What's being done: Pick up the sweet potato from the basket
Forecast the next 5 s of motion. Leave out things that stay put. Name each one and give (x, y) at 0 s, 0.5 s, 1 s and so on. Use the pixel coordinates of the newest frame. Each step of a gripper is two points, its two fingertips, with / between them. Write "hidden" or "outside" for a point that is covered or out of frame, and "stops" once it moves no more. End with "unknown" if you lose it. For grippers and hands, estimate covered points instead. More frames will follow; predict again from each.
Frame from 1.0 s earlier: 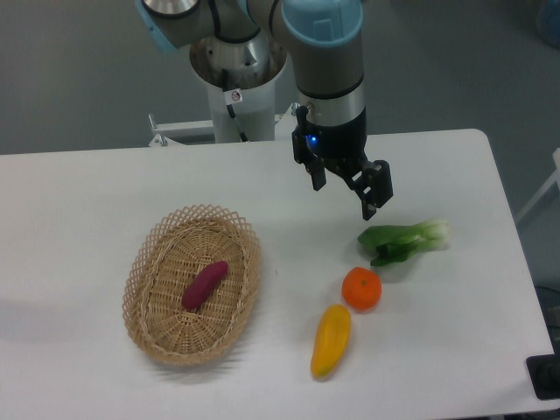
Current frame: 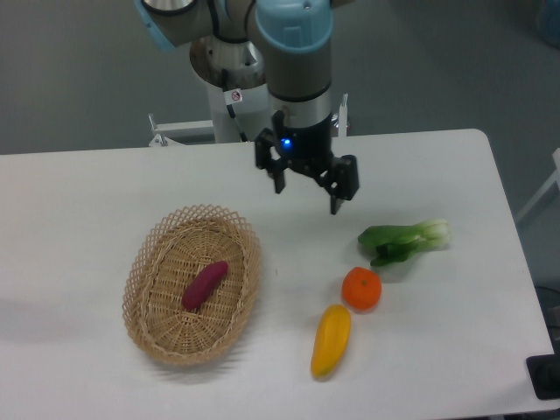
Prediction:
purple sweet potato: (205, 285) (205, 285) (205, 285) (205, 285) (205, 285) (207, 286) (215, 290) (224, 294) (282, 266) (354, 229) (380, 209)
gripper: (342, 205)/(291, 186) (273, 235)/(223, 219) (233, 271)/(191, 249) (223, 284)/(184, 262) (221, 289)/(183, 267) (209, 287)/(198, 280) (211, 286)/(202, 281) (220, 292)/(211, 287) (296, 266)/(286, 261) (369, 222)/(359, 216) (392, 205)/(381, 199)

